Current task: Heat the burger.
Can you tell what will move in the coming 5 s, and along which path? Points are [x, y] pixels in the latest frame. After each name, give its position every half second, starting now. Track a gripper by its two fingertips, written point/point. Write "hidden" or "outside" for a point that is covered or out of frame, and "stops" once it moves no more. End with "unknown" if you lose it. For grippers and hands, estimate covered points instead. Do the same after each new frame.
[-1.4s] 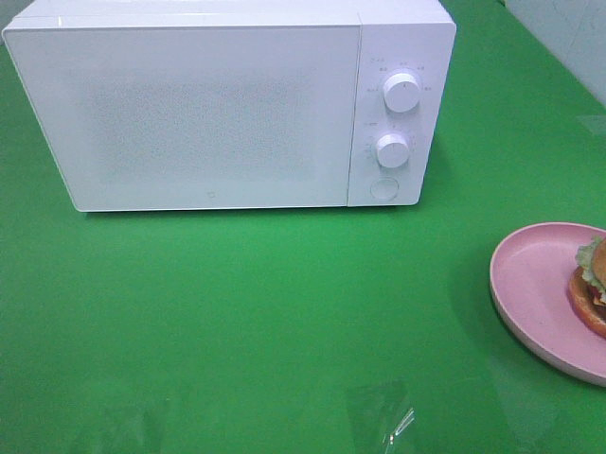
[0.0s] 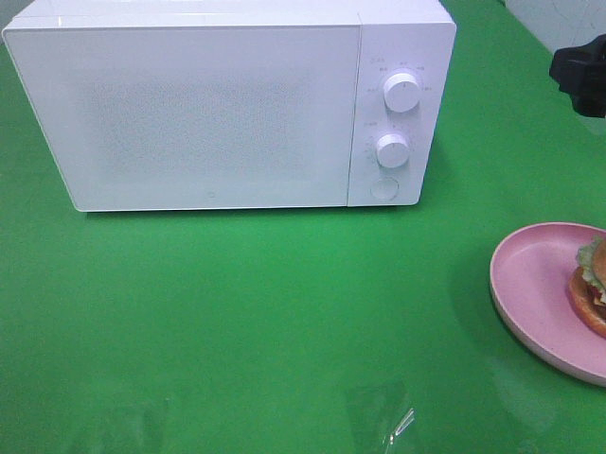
black robot gripper: [580, 62]/[601, 55] [526, 83]/[554, 81] [460, 108]/[479, 115] [418, 174]/[437, 183] [410, 189]/[429, 198] [424, 187]/[440, 197] [428, 213]/[436, 222] [401, 223]/[412, 227] [392, 202]/[400, 207] [383, 194]/[390, 199] [383, 187]/[388, 192]

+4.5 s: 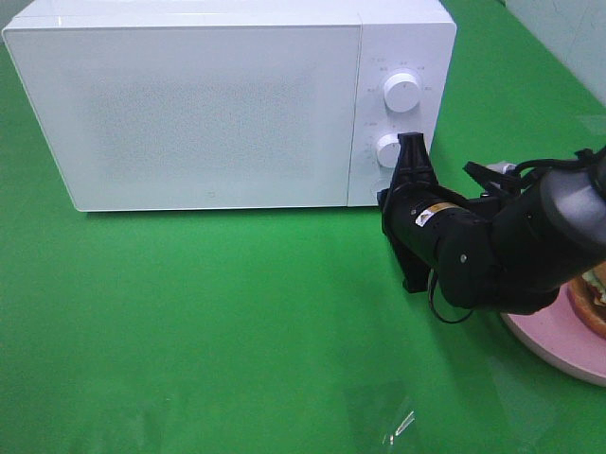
white microwave door: [196, 117] [196, 117] [196, 117] [196, 117] [187, 135] [155, 174] [123, 197] [116, 201] stops
black robot gripper: [383, 194]/[390, 199] [383, 187]/[388, 192] [384, 187]/[389, 192] [385, 187]/[390, 192] [380, 184]/[386, 189] [380, 184]/[385, 189] [381, 184]/[386, 188] [380, 188]/[385, 193] [374, 200]/[379, 206] [373, 214]/[376, 221] [399, 233]/[401, 244]

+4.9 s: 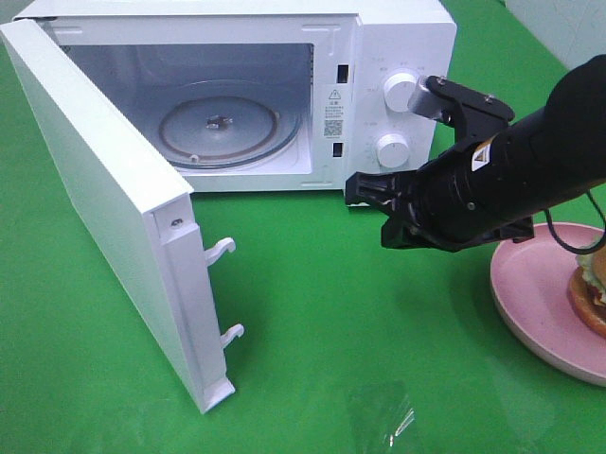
black robot gripper: [388, 228]/[390, 238] [444, 252]/[446, 269] [481, 261]/[484, 281] [500, 273]/[488, 300] [508, 288]/[471, 323] [511, 301]/[473, 335] [512, 309]/[495, 327] [522, 311]/[512, 324] [553, 312]/[546, 325] [562, 325]/[555, 339] [579, 327]/[572, 341]

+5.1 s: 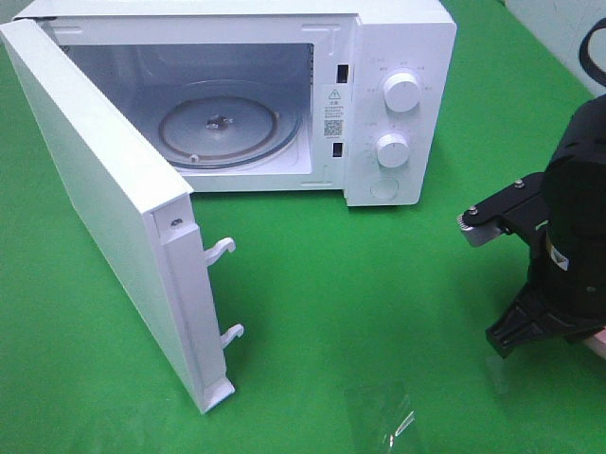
pink plate: [604, 302] [604, 298] [604, 294] [586, 279] [554, 260] [492, 231] [429, 238] [390, 237] [359, 240] [359, 253] [348, 243]
burger with lettuce: hidden hidden hidden hidden [577, 225] [505, 186] [434, 186] [386, 180] [342, 186] [342, 200] [332, 191]
black robot gripper: [582, 327]/[576, 340] [588, 337]/[583, 350] [593, 347]/[589, 360] [581, 338]/[578, 352] [560, 321]/[558, 336] [522, 292]/[521, 306] [471, 295]/[470, 310] [441, 290]/[440, 304] [433, 281]/[432, 295] [441, 284]/[436, 299] [433, 281]/[419, 301]

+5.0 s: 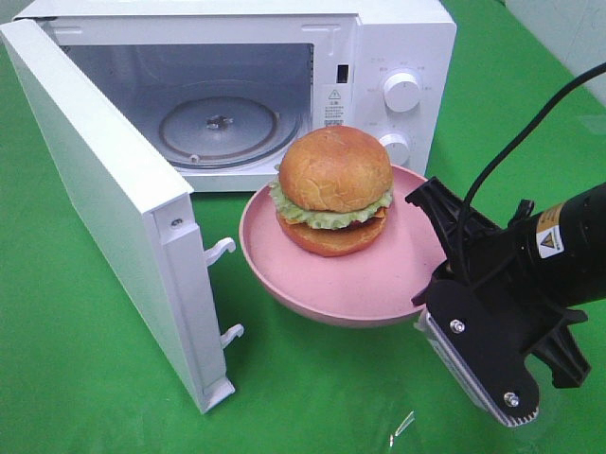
pink plate: [348, 243] [314, 233] [287, 214] [270, 197] [257, 187] [237, 167] [226, 148] [228, 138] [224, 133] [220, 130] [220, 130]
burger with lettuce: [332, 191] [297, 184] [267, 171] [247, 157] [237, 151] [224, 132] [218, 112] [222, 101] [219, 96] stops
black robot gripper: [433, 281]/[419, 301] [401, 266]/[391, 284] [364, 242]/[358, 257] [331, 221]/[327, 235] [305, 207]/[301, 221] [274, 183]/[271, 197] [254, 166]/[253, 179] [248, 156]/[246, 169] [242, 152]/[240, 165] [237, 146]/[236, 166] [238, 134]/[241, 177]

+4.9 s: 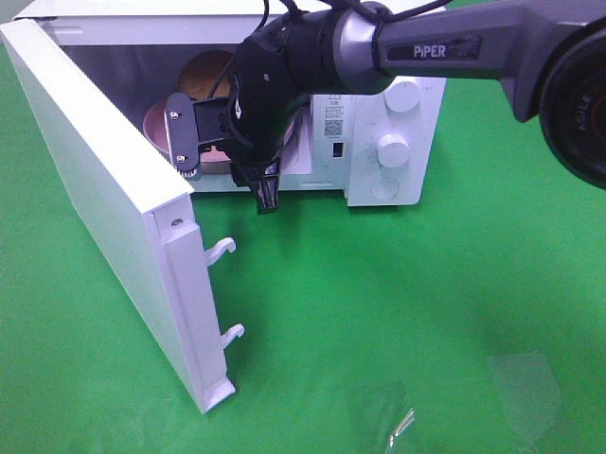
black robot gripper: [236, 136]/[239, 176] [248, 126]/[253, 182] [282, 128]/[281, 208] [327, 149]/[317, 243] [377, 165]/[352, 257] [450, 149]/[417, 225] [592, 184]/[554, 257] outside outside outside outside

